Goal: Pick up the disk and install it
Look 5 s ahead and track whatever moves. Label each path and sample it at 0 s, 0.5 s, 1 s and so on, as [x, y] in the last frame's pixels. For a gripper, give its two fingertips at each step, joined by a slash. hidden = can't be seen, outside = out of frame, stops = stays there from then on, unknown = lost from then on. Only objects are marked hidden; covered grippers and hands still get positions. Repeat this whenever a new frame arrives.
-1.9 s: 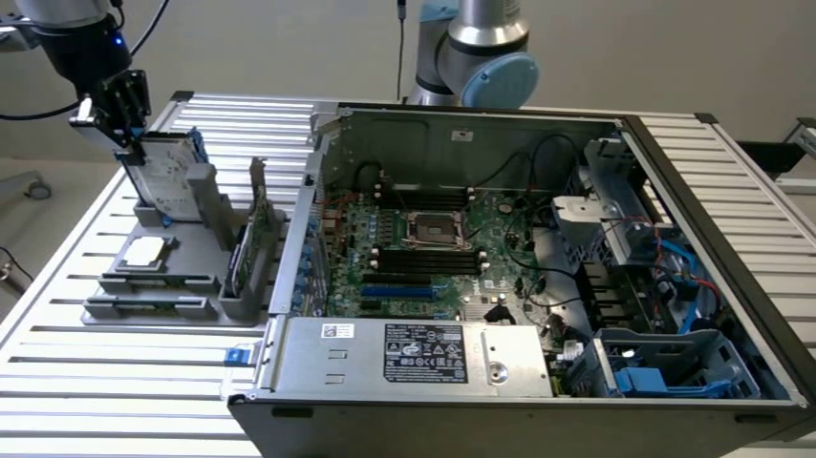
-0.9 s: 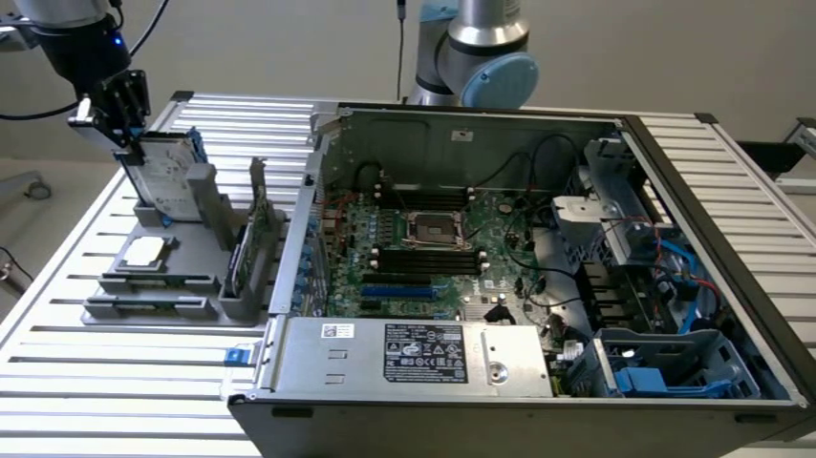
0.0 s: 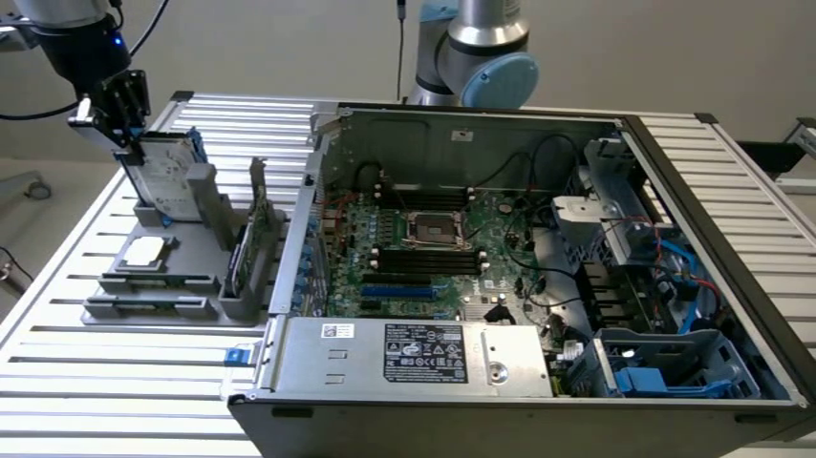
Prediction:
hard disk in blue caddy: [171, 178] [166, 168] [160, 155] [152, 140] [157, 123] [163, 106] [168, 90] [174, 73] [184, 60] [197, 49] [210, 38]
gripper: [148, 158]/[141, 168] [143, 149]/[136, 159] [136, 135]/[128, 145] [129, 120]/[121, 131] [125, 105]/[117, 115] [125, 88]/[117, 98] [132, 71]/[124, 81] [144, 53]/[135, 62] [155, 34]/[147, 43] [166, 14]/[158, 23] [177, 8]/[169, 17]

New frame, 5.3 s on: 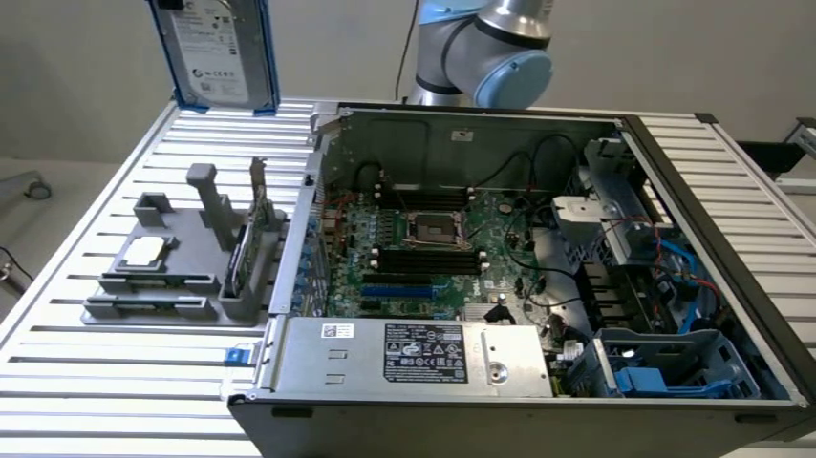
hard disk in blue caddy: [217, 38] [238, 40] [258, 40] [279, 41] [301, 42] [324, 43] [347, 44] [369, 45] [391, 48] [411, 51] [429, 55]
gripper: [183, 9]/[176, 19] [204, 11]/[197, 20] [226, 12]/[220, 22] [248, 13]/[243, 23] [271, 14]/[266, 24] [293, 15]/[290, 25] [316, 16]/[313, 27] [339, 17]/[337, 28] [360, 19]/[360, 31] [380, 23]/[380, 34] [398, 27]/[398, 39]

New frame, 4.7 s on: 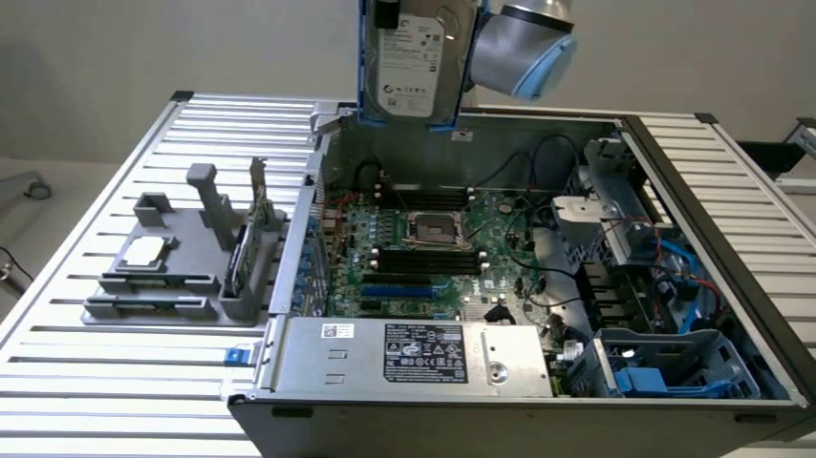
hard disk in blue caddy: [418, 52] [437, 57] [454, 62] [471, 69] [488, 75] [505, 81] [520, 90] [534, 98] [550, 108] [567, 117] [584, 129]
gripper: [387, 24]/[387, 36] [405, 28]/[406, 41] [424, 34]/[425, 46] [443, 40]/[445, 53] [459, 47]/[462, 61] [473, 55]/[476, 69] [486, 63]/[490, 78] [499, 71]/[503, 87] [514, 79]/[520, 96] [531, 88]/[538, 105] [547, 98]/[555, 116]

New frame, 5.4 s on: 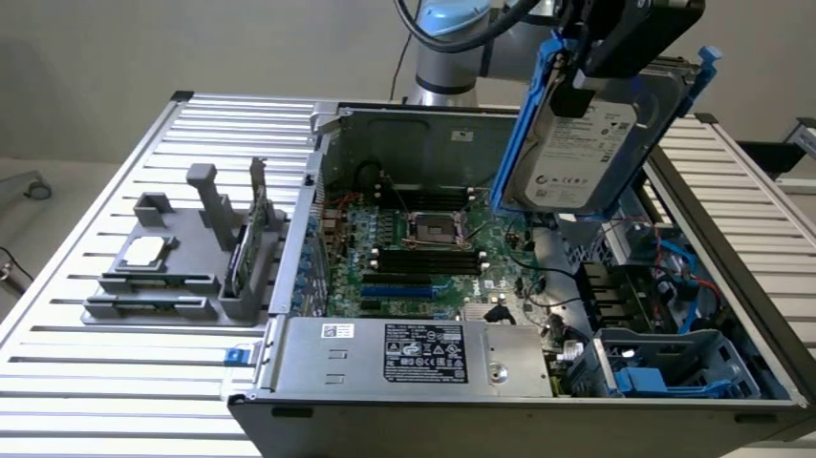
hard disk in blue caddy: [595, 139] [606, 154] [618, 173] [631, 191] [646, 209] [669, 220] [692, 232] [709, 241] [719, 247] [730, 253] [740, 258]
gripper: [556, 109]/[564, 128] [564, 125]/[572, 146] [572, 143]/[581, 165] [583, 160]/[593, 185] [597, 177]/[608, 203] [616, 193]/[628, 220] [641, 206]/[656, 235] [677, 211]/[693, 241] [710, 214]/[727, 244] [716, 223]/[734, 252] [711, 231]/[728, 260]

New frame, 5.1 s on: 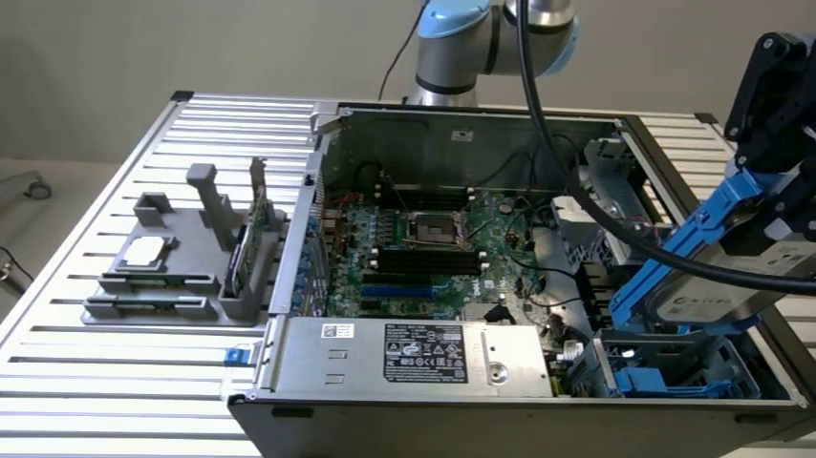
hard disk in blue caddy: [742, 260] [746, 266] [751, 272] [751, 272] [751, 272] [751, 272] [751, 272] [749, 275] [746, 278] [742, 282] [739, 285]
gripper: [711, 232]/[728, 261] [714, 240]/[731, 268] [719, 246]/[736, 275] [719, 246]/[736, 275] [719, 246]/[736, 275] [719, 246]/[736, 275] [719, 246]/[736, 275] [718, 247]/[736, 277] [714, 250]/[731, 279] [710, 251]/[727, 280] [708, 255]/[725, 285]

